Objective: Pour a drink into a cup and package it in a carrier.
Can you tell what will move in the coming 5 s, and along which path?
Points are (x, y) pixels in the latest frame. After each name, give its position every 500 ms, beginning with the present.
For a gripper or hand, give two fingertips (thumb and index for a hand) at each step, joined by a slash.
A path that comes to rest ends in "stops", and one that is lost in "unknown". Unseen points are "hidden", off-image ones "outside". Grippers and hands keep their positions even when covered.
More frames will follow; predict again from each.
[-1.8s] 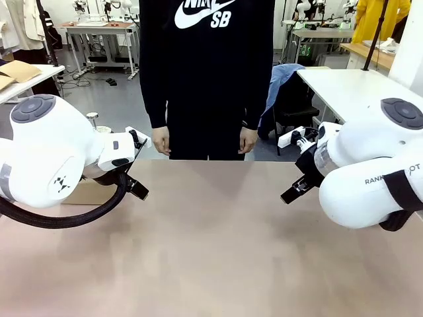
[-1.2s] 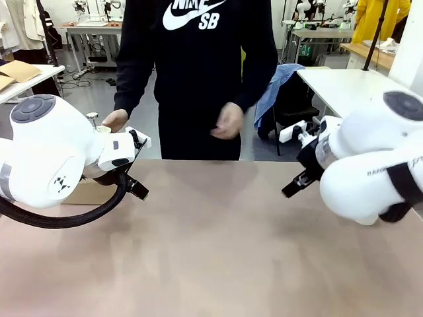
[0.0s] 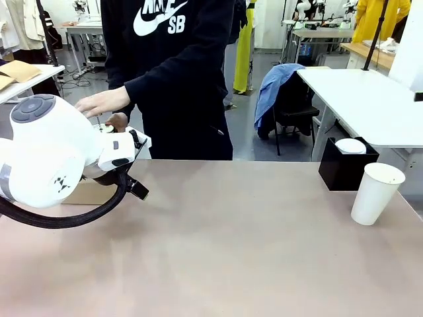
glass French press: (108, 145) (110, 145) (110, 145) (110, 145) (110, 145) (110, 145) (110, 145) (110, 145) (116, 107) (114, 85) (109, 69)
white paper cup: (376, 193) (376, 193) (376, 193) (376, 193) (376, 193) (376, 193) (376, 193) (373, 193) (372, 193) (342, 166) (306, 133)
hand on the left: (106, 123)/(112, 131) (106, 122)/(113, 131) (106, 122)/(113, 131) (107, 122)/(113, 131) (107, 123)/(114, 131) (108, 124)/(114, 132) (108, 124)/(115, 133) (108, 124)/(115, 133) (113, 84)/(112, 93) (105, 63)/(105, 75) (94, 50)/(98, 65)
hand on the right: (86, 116)/(75, 108) (88, 119)/(77, 110) (89, 120)/(78, 111) (90, 123)/(80, 114) (93, 125)/(82, 116) (94, 127)/(84, 118) (96, 130)/(86, 120) (97, 131)/(86, 120) (104, 87)/(90, 85) (105, 60)/(88, 60) (105, 40)/(85, 39)
robot's right gripper: (418, 97)/outside (416, 105)/outside outside outside (406, 188)/(410, 205) (388, 188)/(390, 205) (378, 187)/(381, 203) (364, 184)/(367, 199) (359, 185)/(361, 197) (360, 174)/(360, 186) (319, 127)/(311, 134)

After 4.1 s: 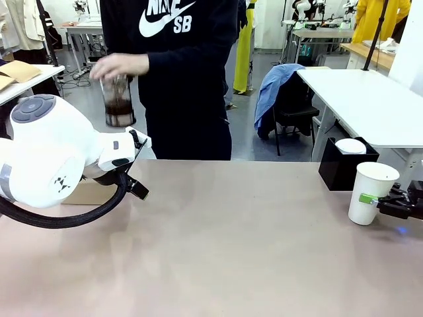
glass French press: (118, 98) (113, 82) (108, 66) (128, 64) (170, 71) (201, 79) (219, 96) (225, 106) (228, 107) stops
white paper cup: (371, 193) (335, 159) (299, 126) (250, 133) (251, 142) stops
hand on the left: (114, 74)/(111, 83) (103, 61)/(104, 73) (92, 48)/(96, 63) (112, 46)/(119, 62) (157, 45)/(159, 60) (189, 56)/(190, 69) (214, 71)/(212, 83) (231, 81)/(225, 92) (240, 84)/(232, 93) (245, 86)/(237, 94) (239, 86)/(233, 95)
hand on the right: (106, 77)/(91, 77) (105, 56)/(87, 55) (104, 36)/(84, 34) (128, 31)/(109, 27) (175, 39)/(159, 36) (202, 45)/(196, 47) (213, 56)/(228, 68) (228, 70)/(248, 88) (238, 80)/(261, 100) (244, 83)/(264, 104) (238, 81)/(261, 99)
robot's right gripper: (359, 185)/(361, 197) (358, 165)/(357, 176) (302, 122)/(293, 127) (249, 127)/(238, 132) (250, 136)/(239, 142) stops

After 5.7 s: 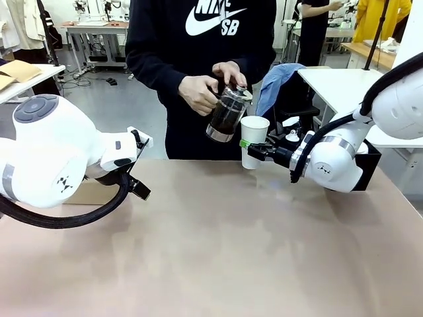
glass French press: (229, 114) (159, 124) (118, 137) (103, 146) stops
white plastic lid: (350, 146) (350, 146) (350, 146) (350, 146) (350, 146) (350, 146) (354, 143) (311, 103) (263, 105) (254, 122) (254, 123)
hand on the left: (217, 90)/(217, 102) (155, 104)/(157, 117) (118, 116)/(121, 127) (112, 129)/(113, 138) (134, 142)/(131, 149) (174, 142)/(176, 150) (214, 144)/(220, 152) (234, 154)/(239, 164) (239, 158)/(242, 169) (238, 155)/(239, 166) (233, 153)/(234, 160)
hand on the right: (215, 71)/(227, 83) (163, 94)/(153, 97) (124, 114)/(106, 112) (138, 121)/(127, 122) (217, 116)/(218, 128) (288, 129)/(300, 141) (348, 136)/(366, 151) (308, 96)/(316, 115) (259, 97)/(264, 111) (251, 111)/(258, 121) (258, 106)/(270, 116)

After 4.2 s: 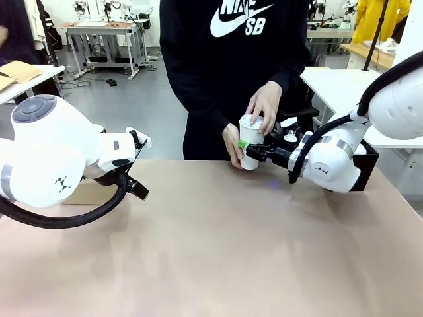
glass French press: (100, 147) (100, 147) (100, 147) (100, 147) (100, 147) (100, 147) (100, 147) (103, 144) (131, 135) (212, 111) (302, 86)
white paper cup: (252, 143) (252, 144) (252, 145) (252, 145) (252, 145) (252, 145) (255, 133) (272, 81) (294, 44) (301, 39) (300, 40)
white plastic lid: (253, 122) (254, 123) (255, 124) (255, 125) (255, 125) (255, 125) (258, 111) (276, 48) hidden (307, 0) hidden
hand on the left: (241, 157)/(242, 169) (236, 154)/(237, 164) (231, 152)/(232, 158) (220, 150)/(221, 154) (185, 154)/(184, 157) (150, 157)/(147, 160) (100, 126)/(105, 135) (102, 122)/(106, 131) (130, 111)/(132, 122) (205, 90)/(205, 102) (292, 71)/(293, 81)
hand on the right: (247, 114)/(252, 124) (254, 109)/(263, 119) (260, 105)/(274, 115) (266, 101)/(283, 111) outside outside (264, 157)/(266, 160) (261, 153)/(260, 157) (257, 144)/(254, 148) (264, 128)/(260, 133) outside
robot's right gripper: (251, 137)/(240, 142) (251, 137)/(240, 142) (251, 138)/(240, 144) (251, 138)/(240, 144) (251, 138)/(240, 144) (251, 138)/(240, 144) (252, 131)/(241, 137) (268, 72)/(255, 79) (294, 26)/(280, 31) (294, 31)/(280, 36) (294, 30)/(280, 35)

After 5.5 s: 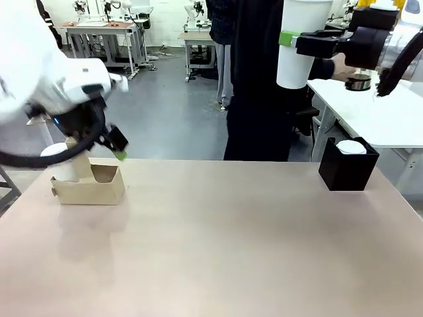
glass French press: (360, 68) (374, 65) (373, 66) (374, 67) (376, 75) (377, 80) stops
cardboard cup carrier: (87, 178) (87, 178) (87, 178) (87, 178) (87, 178) (87, 178) (87, 170) (99, 156) (154, 162) (174, 182) (193, 201)
white lidded paper cup: (65, 171) (65, 171) (65, 171) (65, 171) (64, 171) (64, 171) (63, 163) (71, 147) (126, 151) (149, 171) (172, 191)
hand on the right: (349, 63)/(354, 71) (363, 65)/(367, 74) (362, 66)/(367, 74) (364, 66)/(369, 74) (369, 70)/(371, 79) (360, 78)/(361, 88) (332, 96)/(330, 103) (309, 114)/(305, 117) (314, 114)/(310, 117) (312, 115)/(307, 118) (309, 117)/(305, 120)
robot's left gripper: (126, 159)/(97, 148) (83, 107)/(47, 105) (89, 127)/(56, 127) (90, 142)/(74, 142) (85, 143)/(71, 142) (78, 143)/(77, 143) (79, 142)/(78, 142) (78, 111)/(77, 111) (152, 116)/(152, 116) (204, 150)/(203, 150) (213, 174)/(213, 174)

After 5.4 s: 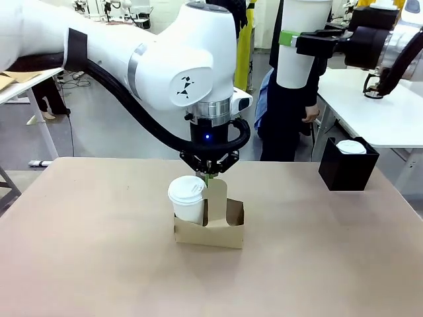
white paper cup: (301, 40) (300, 41) (300, 48) (289, 79) (272, 102) (266, 120) (247, 157) (237, 175) (236, 188) (235, 196) (233, 203)
white plastic lid: hidden hidden (309, 6) (296, 41) (278, 67) (271, 86) (251, 127) (240, 147) (239, 163) (236, 173) (234, 183)
hand on the left: outside outside (253, 100)/(250, 103) (233, 101)/(230, 104) (206, 102)/(204, 106) (205, 104)/(204, 108) (205, 110)/(203, 113) (202, 116)/(200, 122) (187, 126)/(187, 131) (188, 132)/(188, 137) (190, 138)/(189, 143)
hand on the right: (307, 118)/(303, 121) (300, 105)/(296, 108) (293, 95)/(291, 98) outside outside (257, 103)/(256, 108) (263, 113)/(262, 117) (267, 118)/(266, 123) (248, 126)/(246, 130) (255, 136)/(252, 141) (262, 146)/(258, 151)
robot's left gripper: (215, 183)/(214, 183) (227, 180)/(206, 178) (228, 163)/(209, 163) (183, 137)/(154, 129) (142, 149)/(124, 131) (131, 160)/(118, 141) (109, 176)/(105, 148) stops
robot's right gripper: (294, 30)/(280, 35) (294, 30)/(280, 35) (292, 38)/(281, 42) (278, 73)/(280, 78) (260, 92)/(263, 102) (250, 109)/(256, 121) (230, 147)/(239, 162) (219, 167)/(229, 183) (219, 181)/(231, 197) (219, 193)/(232, 209) (217, 198)/(232, 218)

